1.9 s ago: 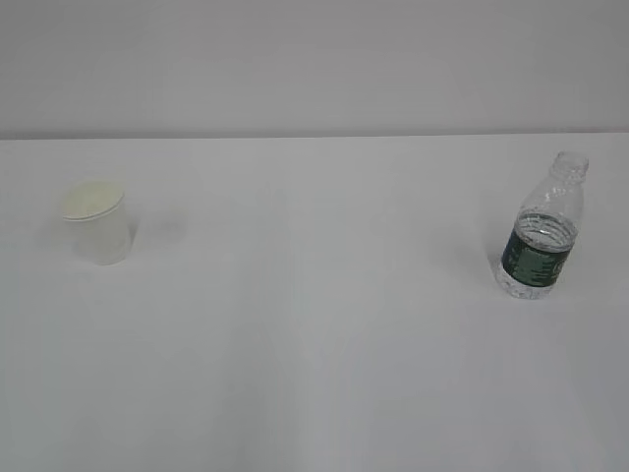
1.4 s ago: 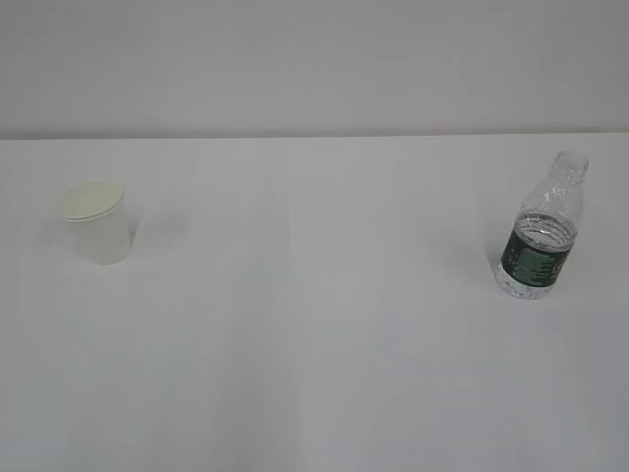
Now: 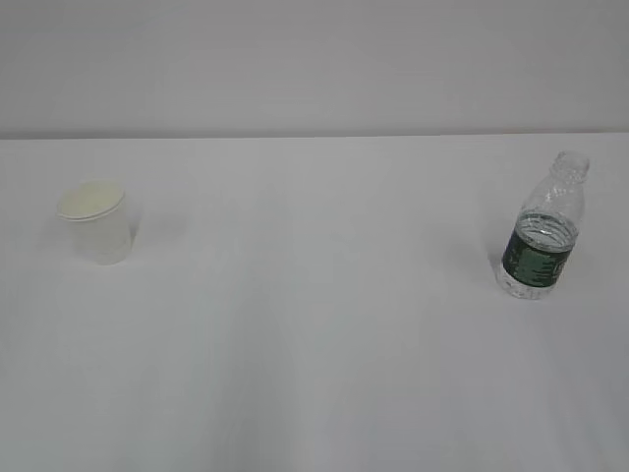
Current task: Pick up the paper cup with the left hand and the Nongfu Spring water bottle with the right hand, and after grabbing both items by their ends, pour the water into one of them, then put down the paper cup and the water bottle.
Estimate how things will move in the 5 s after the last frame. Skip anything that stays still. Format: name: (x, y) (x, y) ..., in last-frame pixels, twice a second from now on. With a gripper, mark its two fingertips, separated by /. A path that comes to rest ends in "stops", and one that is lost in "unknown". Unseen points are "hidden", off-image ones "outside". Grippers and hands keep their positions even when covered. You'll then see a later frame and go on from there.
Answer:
robot's left gripper: outside outside outside outside outside outside/(24, 196) (8, 210)/(54, 209) (23, 249)/(66, 249) (35, 282)/(76, 285) (42, 282)/(83, 287) (43, 282)/(88, 288)
robot's right gripper: outside outside outside outside outside outside (610, 237)/outside (569, 304)/(627, 305) (566, 298)/(617, 296) (551, 315)/(616, 308) (541, 309)/(605, 296)

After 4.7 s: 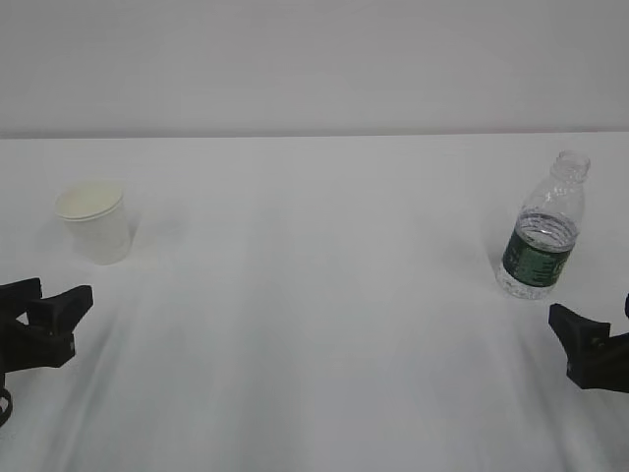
robot's left gripper: (45, 282)/(86, 287) (40, 282)/(91, 288) (39, 283)/(91, 289) (38, 282)/(90, 289) (33, 282)/(86, 287) stops
robot's right gripper: (550, 318)/(616, 306) (531, 290)/(594, 278) (516, 282)/(575, 273) (505, 261)/(562, 256) (497, 251)/(551, 248) (497, 247)/(550, 244) (498, 240)/(550, 237) (498, 240)/(550, 237) (499, 240)/(546, 237) (501, 240)/(542, 238) (500, 241)/(538, 238)

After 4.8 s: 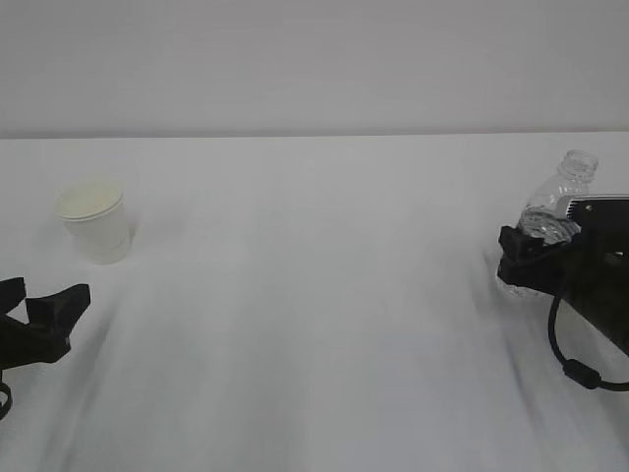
clear water bottle with green label: (546, 229) (545, 229) (544, 232) (545, 235) (558, 239) (571, 234) (582, 237) stops
robot's left gripper: (30, 282)/(83, 286) (30, 282)/(83, 286) (30, 282)/(83, 286) (31, 282)/(83, 286) (31, 282)/(82, 286) (31, 282)/(82, 286) (31, 282)/(82, 286) (38, 270)/(86, 274) (54, 272)/(110, 276) (58, 260)/(116, 264) (72, 281)/(128, 282)
robot's right gripper: (500, 241)/(540, 238) (500, 241)/(538, 238) (500, 246)/(538, 240) (502, 251)/(541, 243) (515, 258)/(555, 250) (524, 261)/(565, 251) (535, 247)/(578, 234) (535, 254)/(578, 240) stops

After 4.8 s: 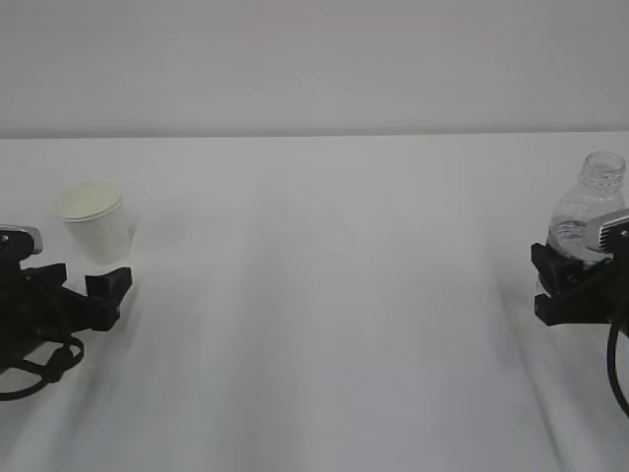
white paper cup: (96, 222) (96, 222) (96, 222) (96, 222) (96, 222) (96, 222) (96, 222) (96, 222) (97, 221) (110, 220) (130, 207)
robot's left gripper: (71, 269)/(127, 272) (75, 268)/(131, 267) (78, 252)/(133, 250) (87, 249)/(140, 245) (81, 238)/(134, 232) (84, 231)/(135, 225) (87, 223)/(137, 216) (89, 222)/(136, 216) (93, 221)/(132, 216) (108, 220)/(145, 217) (140, 216)/(173, 219)

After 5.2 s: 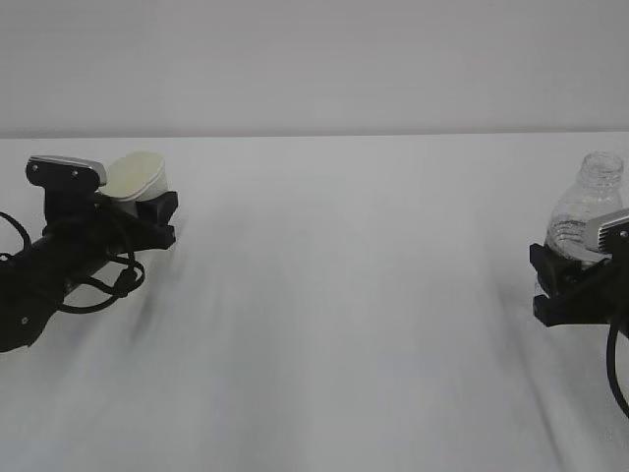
white paper cup: (139, 196) (175, 212) (223, 246) (283, 261) (336, 262) (367, 274) (402, 288) (410, 288) (419, 289) (427, 290) (437, 291)
clear water bottle with green label: (579, 241) (579, 241) (578, 241) (575, 242) (572, 243) (572, 243) (575, 245) (577, 240) (586, 233) (597, 226) (607, 220)
robot's left gripper: (144, 193)/(176, 197) (185, 208)/(213, 218) (229, 241)/(250, 256) (315, 262)/(335, 285) (351, 245)/(369, 268) (385, 264)/(403, 291) (429, 284)/(448, 314) (433, 284)/(451, 316) (433, 287)/(451, 318) (435, 282)/(453, 314) (461, 291)/(479, 325)
robot's right gripper: (530, 255)/(573, 240) (530, 255)/(573, 240) (530, 255)/(573, 240) (525, 256)/(566, 241) (523, 256)/(565, 241) (524, 257)/(565, 240) (528, 257)/(570, 238) (531, 256)/(572, 234) (558, 217)/(603, 193) (554, 235)/(597, 210) (565, 236)/(609, 208)

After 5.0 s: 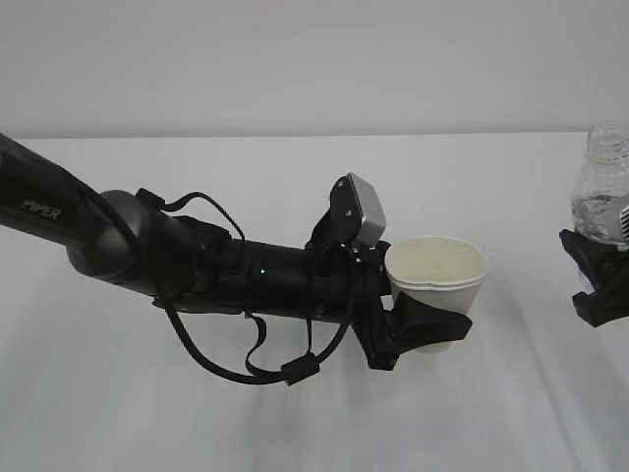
white paper cup: (435, 291) (448, 294) (449, 294) (451, 293) (470, 302) (476, 305) (476, 305) (476, 305) (478, 309) stops
clear water bottle with green label: (606, 219) (614, 225) (612, 227) (610, 230) (606, 232) (600, 234) (596, 235) (592, 235) (587, 238) stops
robot's left gripper: (458, 290)/(476, 324) (471, 291)/(489, 326) (471, 293)/(489, 328) (472, 291)/(490, 327) (494, 298)/(512, 337) (501, 304)/(519, 344) (501, 304)/(519, 344) (501, 305)/(519, 344) (502, 306)/(520, 345) (503, 311)/(521, 350) (507, 304)/(525, 343)
robot's right gripper: (564, 236)/(608, 209) (578, 246)/(621, 214) (583, 249)/(622, 212) (582, 254)/(618, 214) (579, 258)/(610, 215) (580, 260)/(605, 214) (580, 251)/(602, 202) (576, 249)/(595, 199) (573, 250)/(590, 200) (575, 256)/(591, 206) (576, 255)/(590, 205)

